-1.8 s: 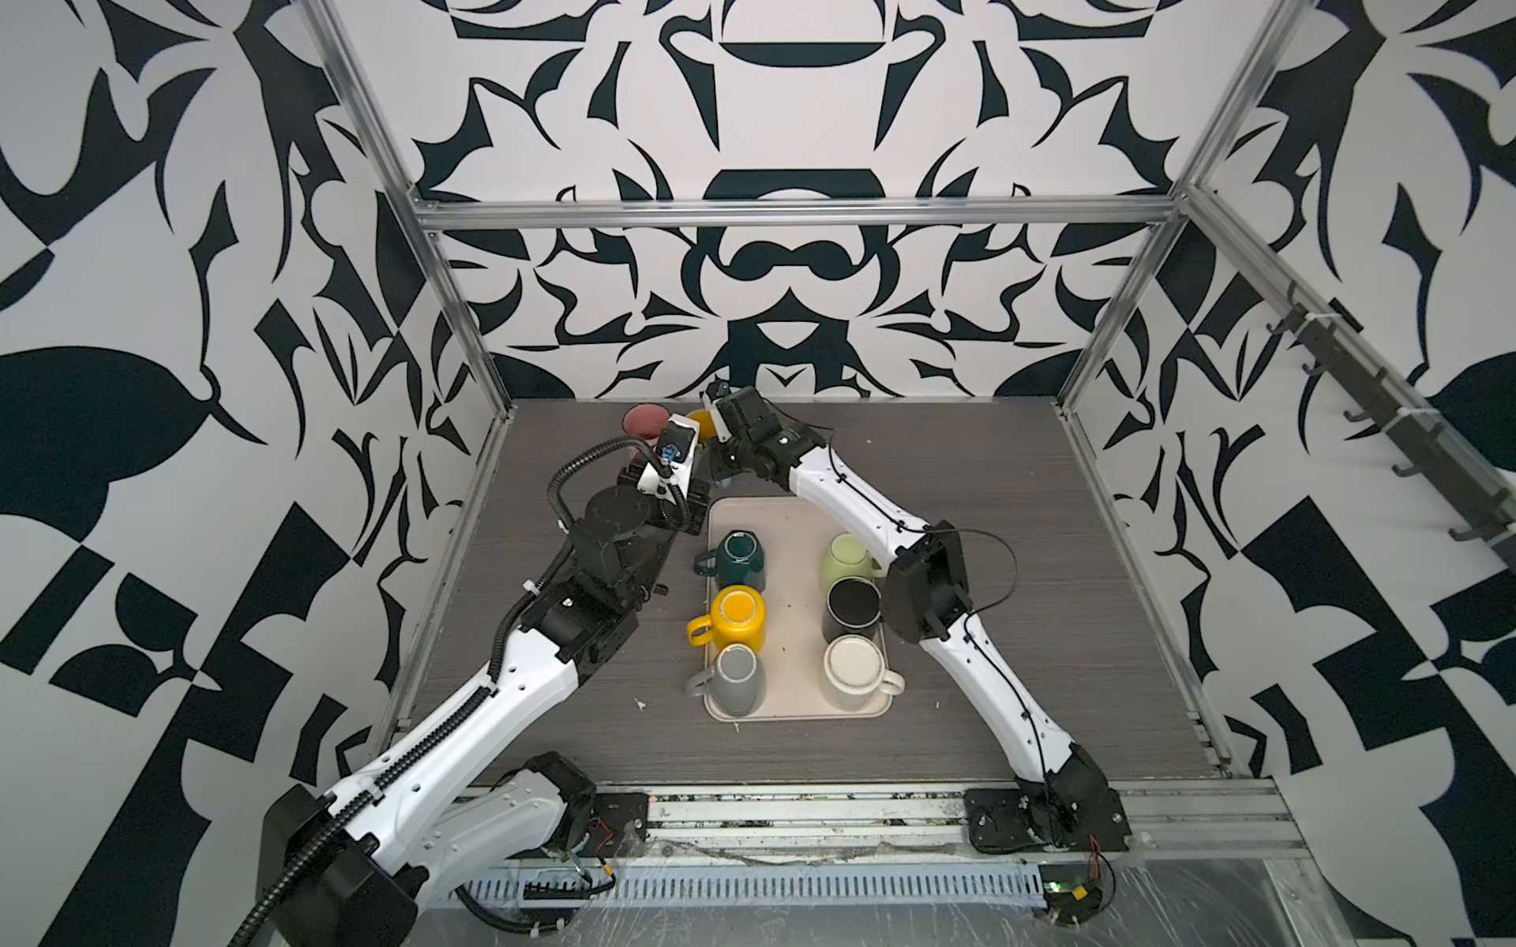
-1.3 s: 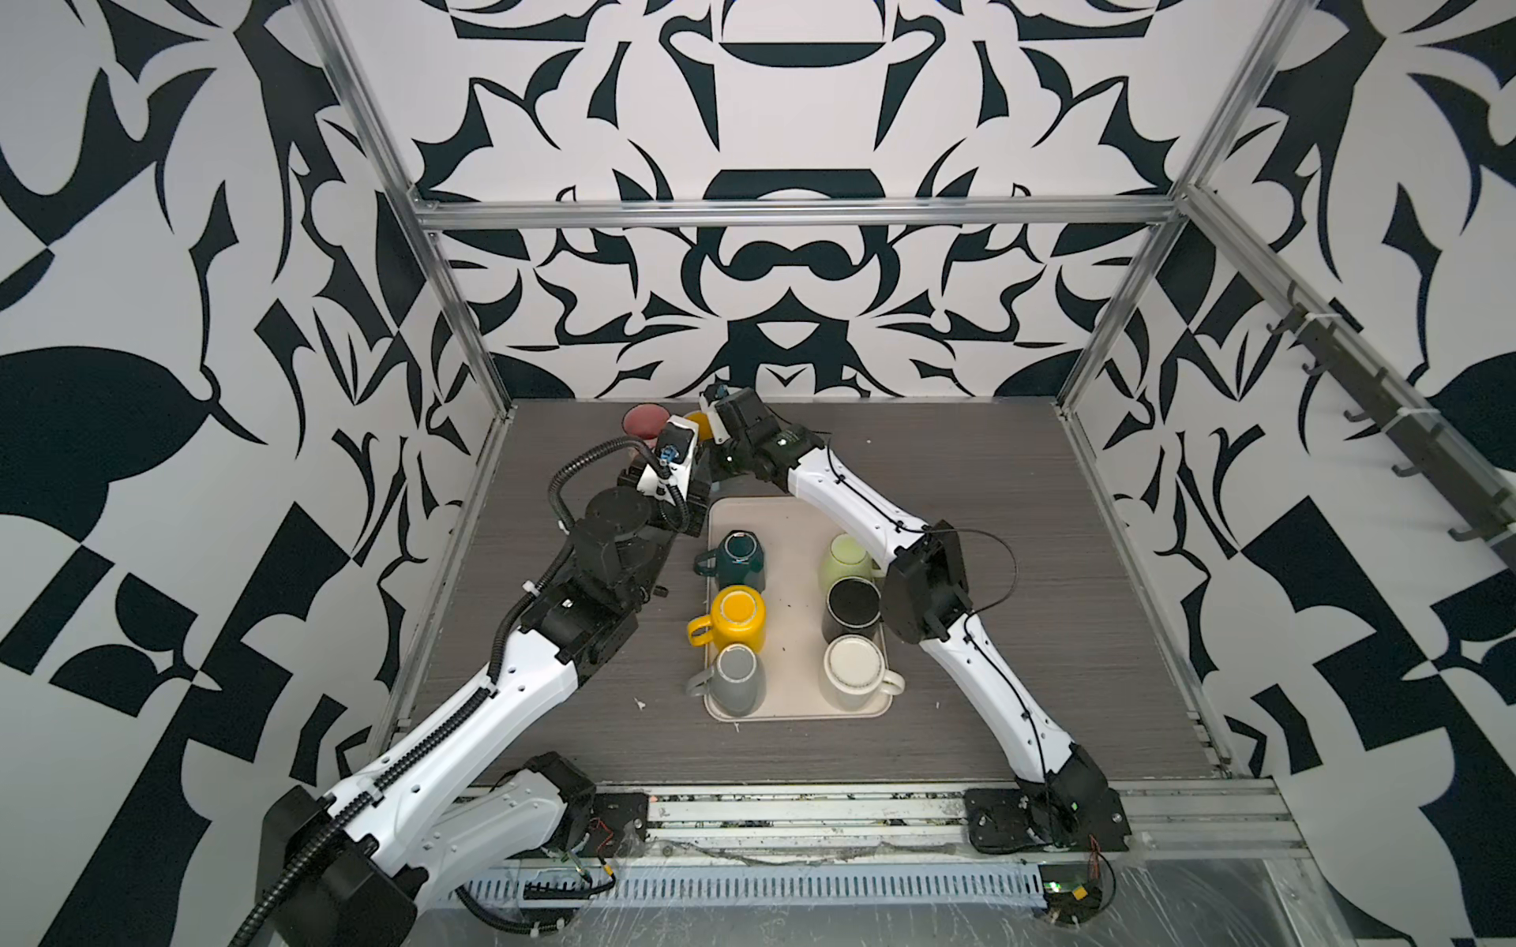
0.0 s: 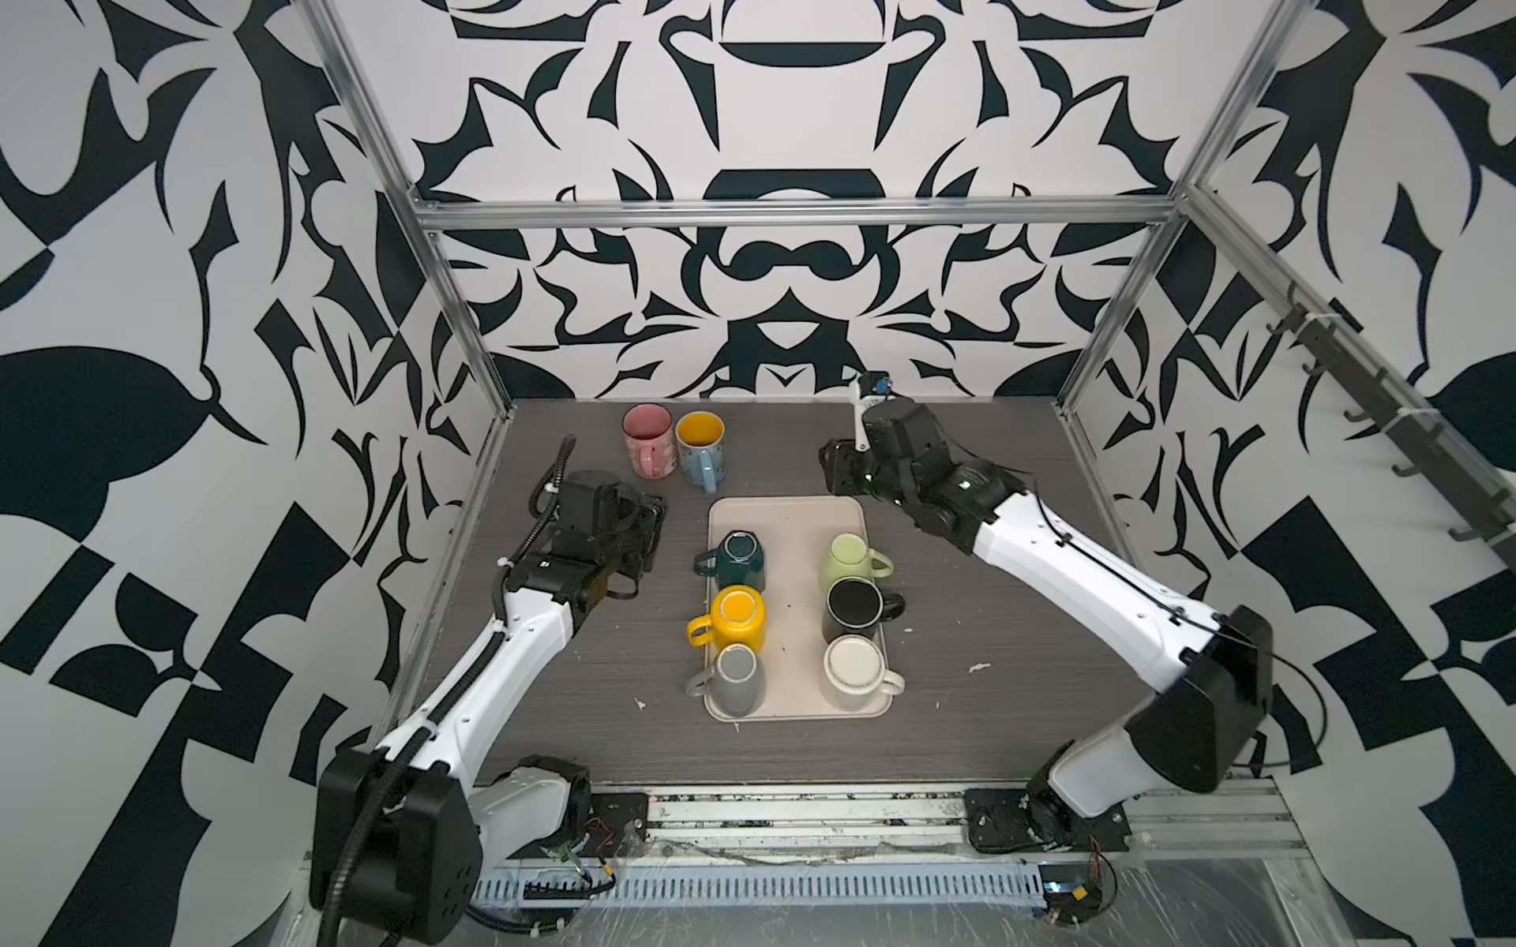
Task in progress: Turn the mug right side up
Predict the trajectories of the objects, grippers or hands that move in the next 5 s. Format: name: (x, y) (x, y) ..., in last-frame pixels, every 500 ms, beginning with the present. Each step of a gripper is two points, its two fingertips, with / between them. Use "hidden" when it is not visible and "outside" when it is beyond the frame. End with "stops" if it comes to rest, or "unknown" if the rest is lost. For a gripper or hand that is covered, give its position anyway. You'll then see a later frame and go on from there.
dark teal mug: (737, 561) (737, 561) (737, 561) (737, 561) (737, 561) (742, 557) (748, 554) (748, 548) (744, 543) (736, 519) (731, 502)
robot's left gripper: (657, 531)/(666, 498) (697, 557)/(694, 518) (702, 573)/(699, 535) (706, 572)/(703, 542) (713, 560)/(711, 536) (721, 559)/(719, 540) (727, 547)/(727, 540) (734, 526)/(733, 520) (734, 509)/(734, 505) (730, 486)/(731, 482) (730, 446)/(733, 444)
robot's right gripper: (822, 451)/(850, 450) (846, 459)/(873, 462) (840, 462)/(866, 465) (841, 462)/(867, 466) (839, 463)/(866, 467) stops

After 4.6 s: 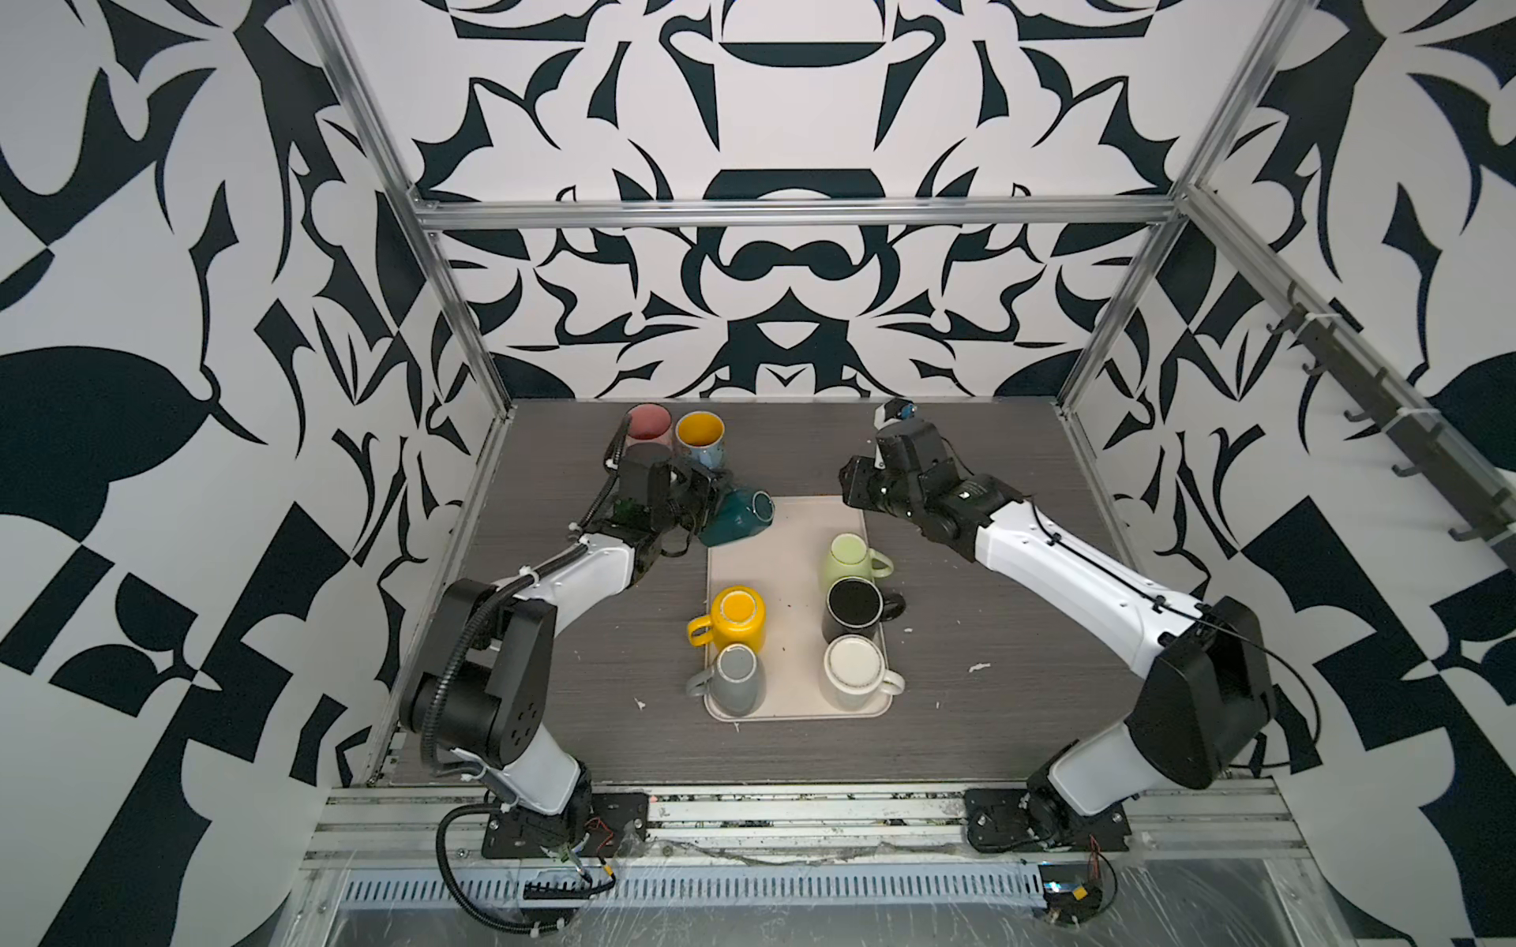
dark teal mug: (734, 514) (731, 499) (722, 478) (735, 462) (752, 456) (764, 466) (774, 473) (779, 473) (783, 473) (788, 464) (797, 446)
robot's left gripper: (729, 476)/(731, 472) (733, 449)/(736, 447) (773, 474)/(777, 476) (787, 478)/(792, 481) (796, 467)/(799, 470) (801, 500)/(804, 504) (808, 501)/(810, 505) (816, 499)/(818, 503) (815, 504)/(817, 509) (806, 496)/(813, 511) (784, 469)/(801, 492)
robot's right gripper: (842, 474)/(865, 478) (837, 469)/(864, 472) (819, 454)/(848, 454) (808, 451)/(836, 449) (818, 469)/(845, 462) (827, 462)/(854, 451) (811, 487)/(835, 478) (802, 506)/(820, 498) (811, 507)/(814, 505) (810, 501)/(813, 499) (823, 483)/(827, 481)

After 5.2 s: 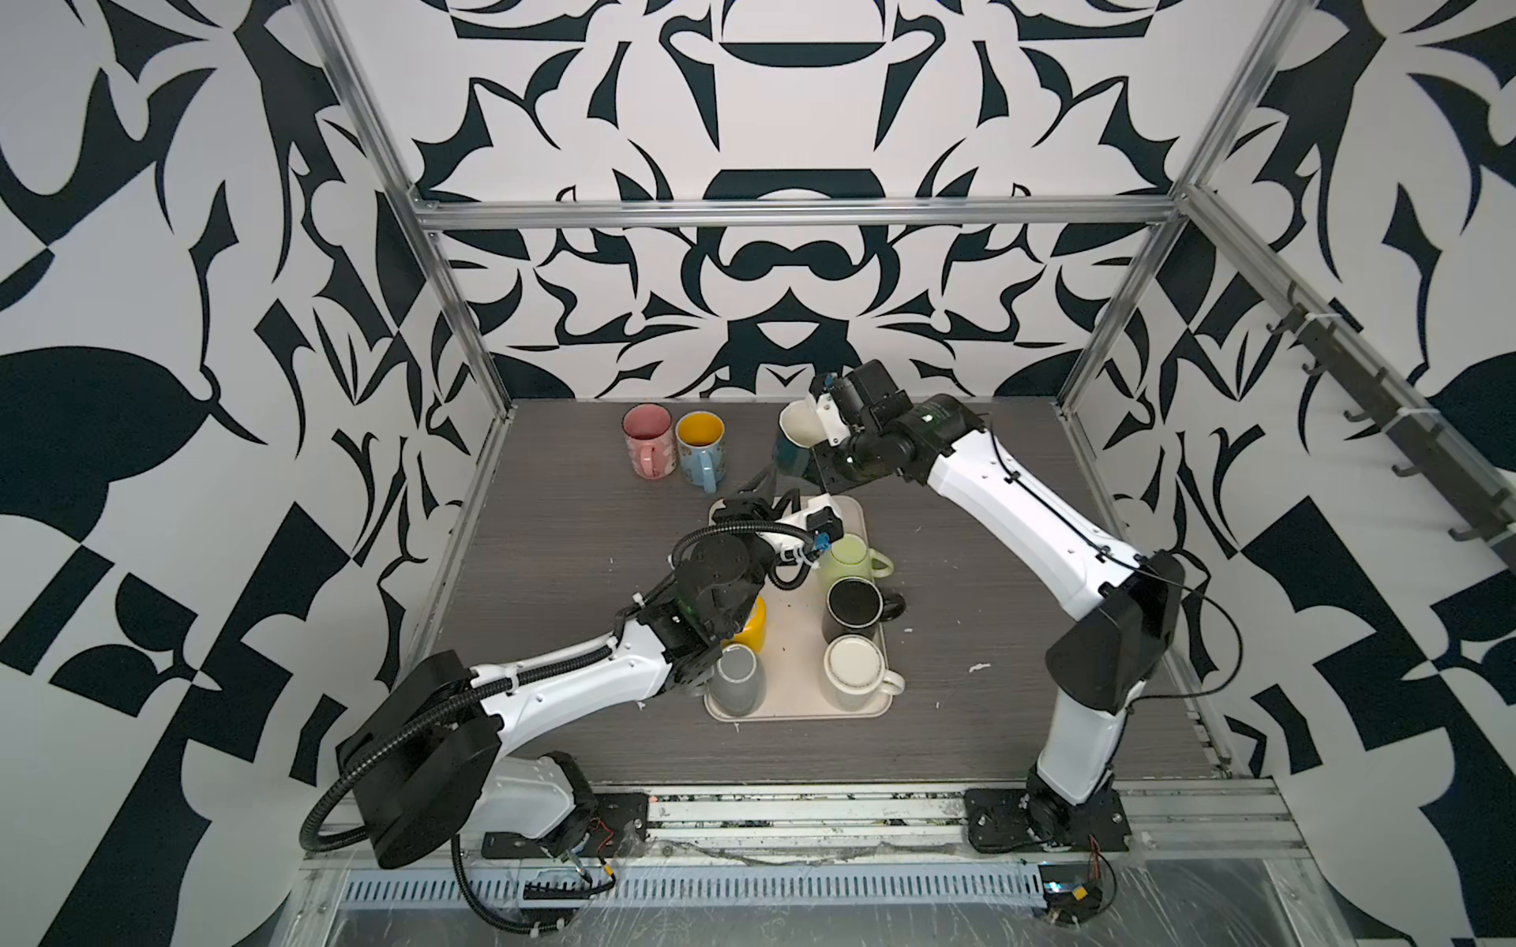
dark teal mug: (801, 438) (775, 426) (770, 447) (763, 450) (758, 445) stops
robot's left gripper: (774, 465)/(794, 488) (696, 448)/(731, 465) (661, 460)/(702, 473) (666, 468)/(705, 480) (672, 476)/(710, 488) (673, 476)/(710, 488) (673, 479)/(711, 492) (672, 479)/(709, 491) (670, 484)/(707, 496) stops
robot's right gripper: (819, 472)/(822, 471) (787, 453)/(791, 452) (779, 472)/(783, 471) (771, 473)/(774, 472) (764, 469)/(767, 468) (763, 468)/(766, 467) (752, 462)/(764, 460) (745, 461)/(767, 459) (756, 446)/(784, 444) (849, 485)/(880, 490) (901, 507)/(926, 527)

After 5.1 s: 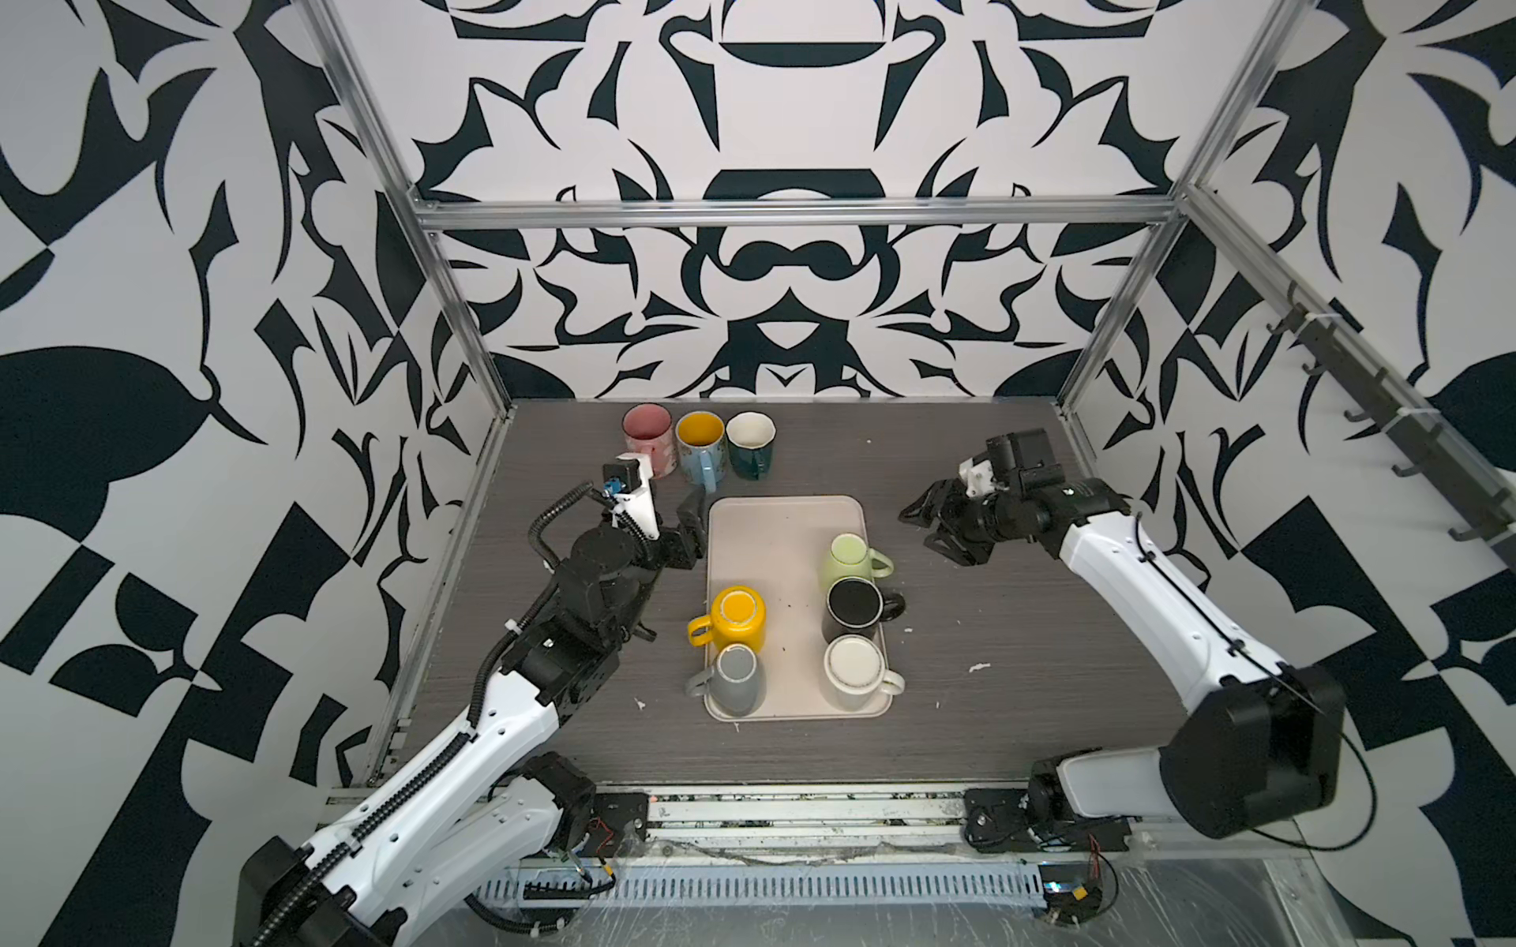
light green mug: (853, 563) (853, 563) (853, 563) (853, 563) (850, 561) (849, 561) (847, 561) (846, 553) (841, 541) (840, 523) (842, 501)
robot's left gripper: (655, 484)/(702, 487) (636, 492)/(685, 491) (634, 497)/(684, 495) (631, 498)/(681, 496) (630, 499)/(681, 496) (629, 503)/(680, 500) (628, 503)/(679, 500) (629, 503)/(680, 500) (635, 503)/(685, 501) (646, 497)/(696, 495) (659, 465)/(711, 466)
robot's right gripper: (900, 517)/(923, 542) (883, 542)/(898, 577) (882, 539)/(892, 572) (880, 541)/(888, 570) (869, 540)/(877, 565) (866, 545)/(870, 559) (859, 540)/(859, 543) (848, 519)/(848, 520) (833, 505)/(834, 506) (823, 500)/(824, 501) (822, 474)/(823, 474)

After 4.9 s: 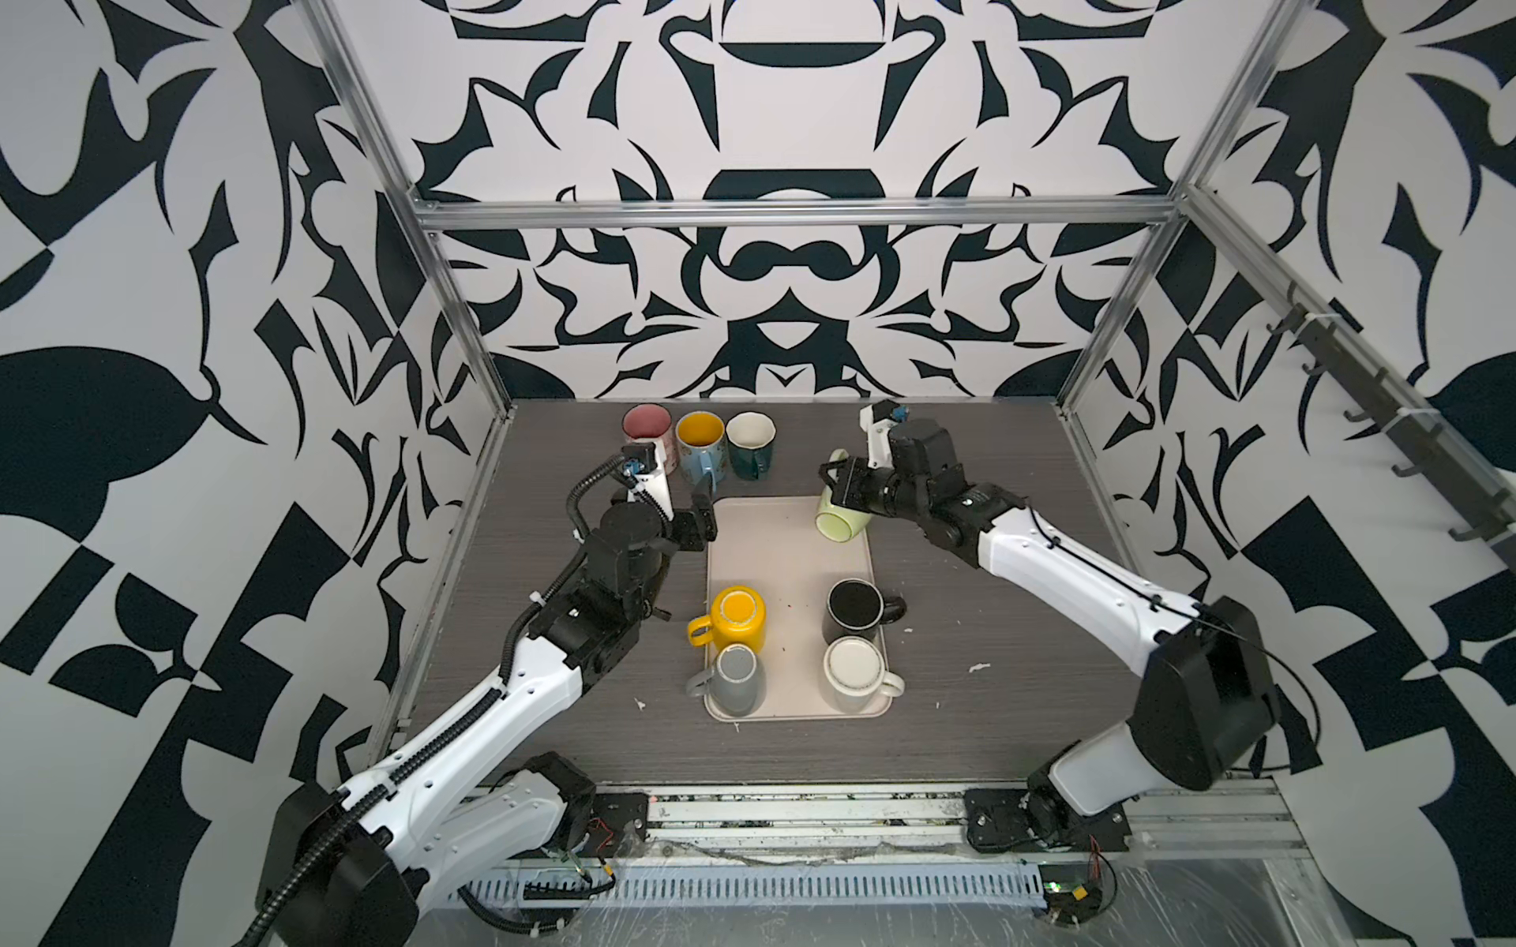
light green mug: (841, 504) (848, 490) (815, 476) (815, 462) stops
robot's left gripper: (657, 474)/(708, 475) (667, 429)/(712, 432) (721, 439)/(757, 450) (733, 477)/(763, 487) (748, 480)/(771, 487) (759, 481)/(775, 485) (769, 483)/(778, 486) stops
robot's right gripper: (824, 477)/(825, 477) (803, 509)/(804, 508) (783, 502)/(784, 502) (779, 484)/(780, 484) (778, 484)/(779, 484) (773, 488)/(773, 487) (773, 483)/(774, 482) (776, 482)/(777, 481) (777, 488)/(785, 478) (794, 492)/(805, 480) (851, 489)/(870, 477)

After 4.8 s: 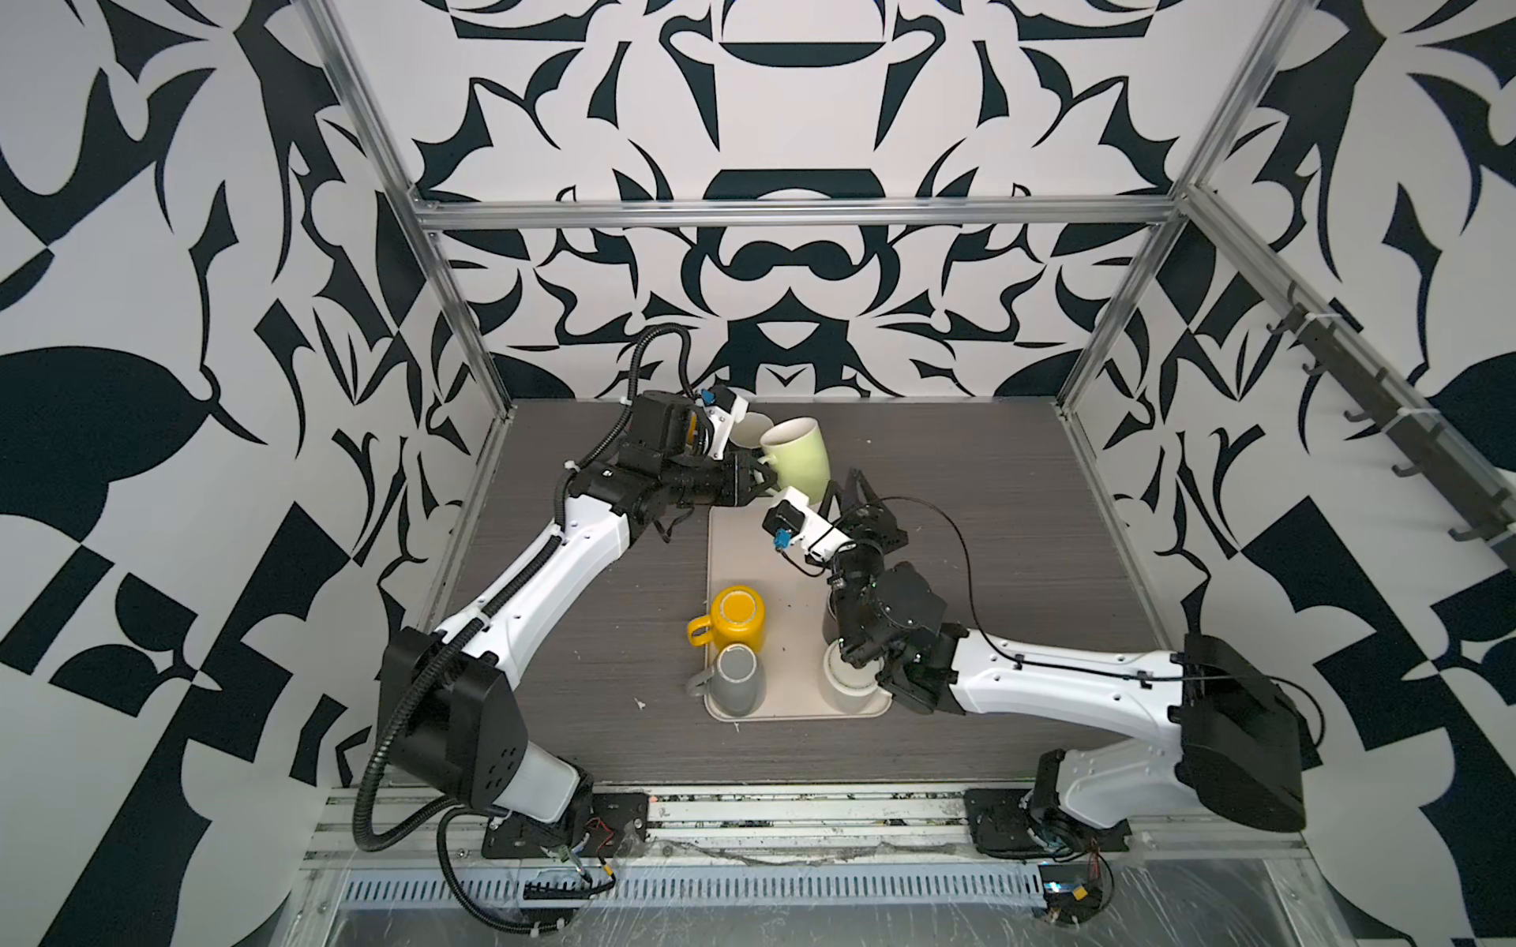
light green mug: (796, 462) (818, 462) (827, 456) (824, 445) (818, 442) stops
robot's left gripper: (770, 478)/(777, 478) (794, 472)/(801, 474) (812, 474)/(820, 476) (808, 458)/(815, 460) (803, 459)/(810, 461) (797, 457)/(805, 459) (794, 458)/(806, 459) (783, 458)/(806, 461) (772, 421)/(801, 425) (714, 438)/(754, 448) (670, 473)/(716, 482)
robot's right gripper: (835, 480)/(852, 469) (885, 495)/(910, 485) (892, 525)/(915, 519) (898, 537)/(921, 533) (900, 538)/(921, 534) (901, 541)/(922, 537) (901, 542)/(922, 539) (899, 543)/(921, 540) (877, 530)/(899, 526) (854, 519)/(876, 520) (876, 528)/(888, 548)

